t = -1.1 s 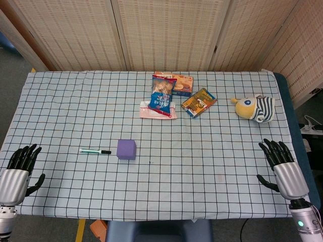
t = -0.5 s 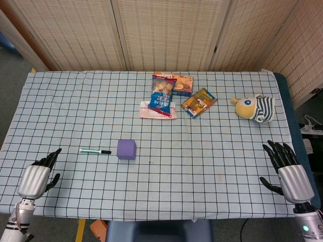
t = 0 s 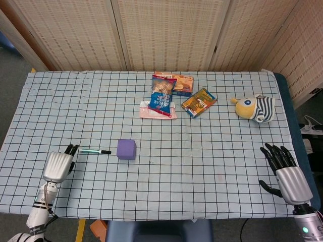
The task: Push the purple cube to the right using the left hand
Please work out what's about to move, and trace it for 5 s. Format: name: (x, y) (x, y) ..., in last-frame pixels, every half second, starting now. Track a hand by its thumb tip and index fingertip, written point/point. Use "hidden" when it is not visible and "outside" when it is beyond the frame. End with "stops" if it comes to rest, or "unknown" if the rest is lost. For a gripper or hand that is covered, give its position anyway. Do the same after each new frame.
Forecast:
purple cube: (126, 150) (126, 150) (126, 150) (126, 150) (126, 150) (126, 150) (126, 150) (133, 150) (145, 152) (158, 155) (169, 158)
green marker with black cap: (95, 151) (95, 151) (95, 151) (95, 151) (95, 150) (96, 149) (100, 147) (109, 147) (121, 148) (134, 151) (145, 154)
left robot hand: (74, 162)/(78, 146) (83, 156)/(87, 141) (90, 155)/(94, 143) (91, 154)/(94, 144) (91, 153)/(93, 144) (90, 151)/(93, 143) (93, 150)/(96, 142) (103, 150)/(107, 142) (117, 151)/(121, 143) (130, 153)/(134, 145) (141, 155)/(145, 148)
right robot hand: (260, 181)/(261, 148) (260, 183)/(260, 149) (260, 183)/(260, 149) (259, 183)/(259, 149) (259, 184)/(258, 150) (258, 185)/(257, 151) (258, 185)/(257, 151) (259, 185)/(259, 150) (261, 184)/(261, 149) (263, 184)/(264, 149) (265, 184)/(267, 148)

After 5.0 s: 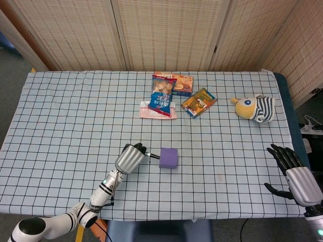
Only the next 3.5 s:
purple cube: (169, 158) (182, 161) (191, 161) (195, 161) stops
green marker with black cap: (145, 154) (159, 158) (168, 158) (170, 156) (120, 147) (93, 146) (91, 147) (90, 147)
left robot hand: (141, 155)/(145, 148) (155, 159)/(159, 152) (165, 160)/(169, 153) (166, 158)/(170, 150) (115, 149)/(119, 141) (88, 149)/(91, 140) (86, 152)/(89, 143) (81, 161)/(83, 142)
right robot hand: (265, 184)/(267, 148) (268, 185)/(271, 148) (273, 185)/(278, 148) (274, 185)/(279, 148) (270, 185)/(274, 148) (265, 185)/(267, 149) (265, 185)/(267, 149) (268, 185)/(271, 149)

